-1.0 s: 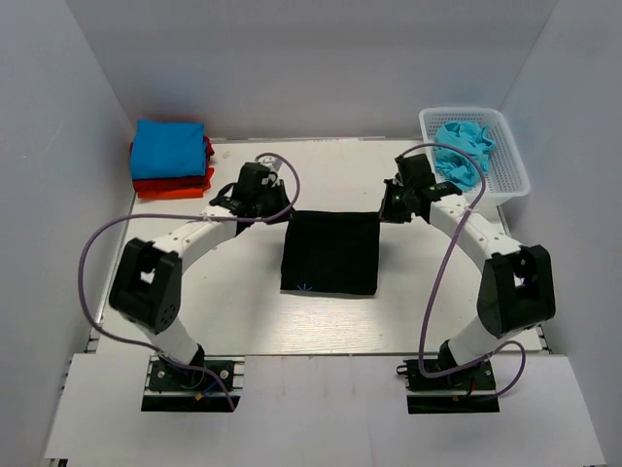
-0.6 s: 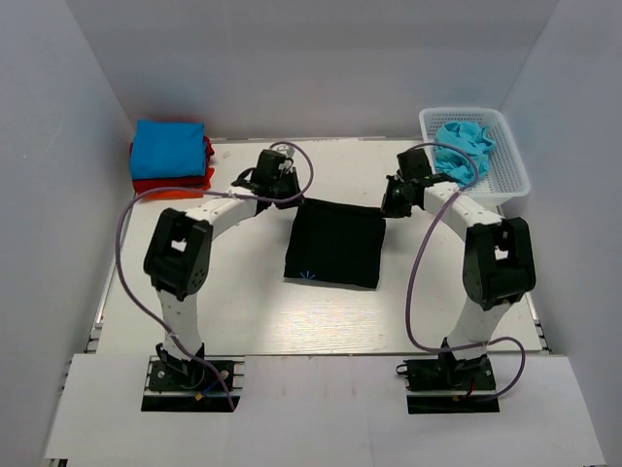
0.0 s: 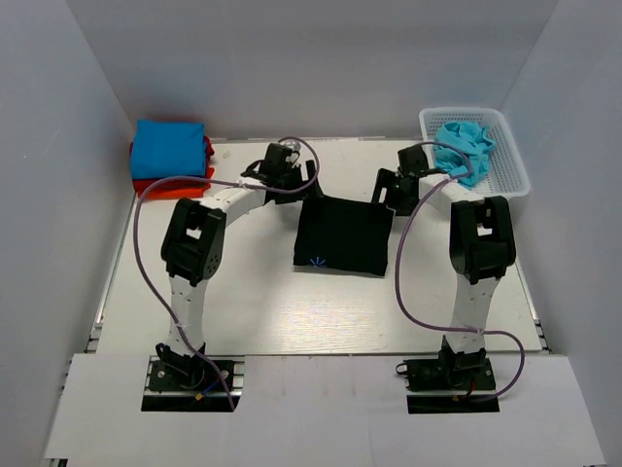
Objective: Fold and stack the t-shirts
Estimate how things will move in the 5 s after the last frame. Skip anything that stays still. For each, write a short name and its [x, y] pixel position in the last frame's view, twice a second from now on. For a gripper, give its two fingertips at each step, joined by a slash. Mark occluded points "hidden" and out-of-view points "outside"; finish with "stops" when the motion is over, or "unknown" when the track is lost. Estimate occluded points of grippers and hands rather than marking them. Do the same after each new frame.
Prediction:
black folded t-shirt: [343, 235] [343, 236] [348, 238] [342, 231] [281, 188] [220, 147] [195, 125] [181, 134] [171, 148] stops
robot's left gripper: [297, 200]/[322, 195] [298, 223]/[323, 222] [318, 231]/[332, 233] [317, 232]/[318, 233] [274, 170]/[275, 170] [220, 123]/[221, 124] [180, 101]/[181, 101] [143, 108]/[144, 108] [119, 107]/[150, 113] [136, 110]/[167, 109] [227, 234]/[256, 228]
robot's right gripper: [371, 206]/[395, 213] [373, 192]/[398, 199] [380, 201]/[407, 207] [390, 207]/[418, 213] [393, 208]/[421, 215] [392, 197]/[420, 203] [385, 183]/[413, 189] [375, 175]/[400, 183] [373, 174]/[398, 182] [378, 187]/[404, 194] [386, 234]/[413, 240]

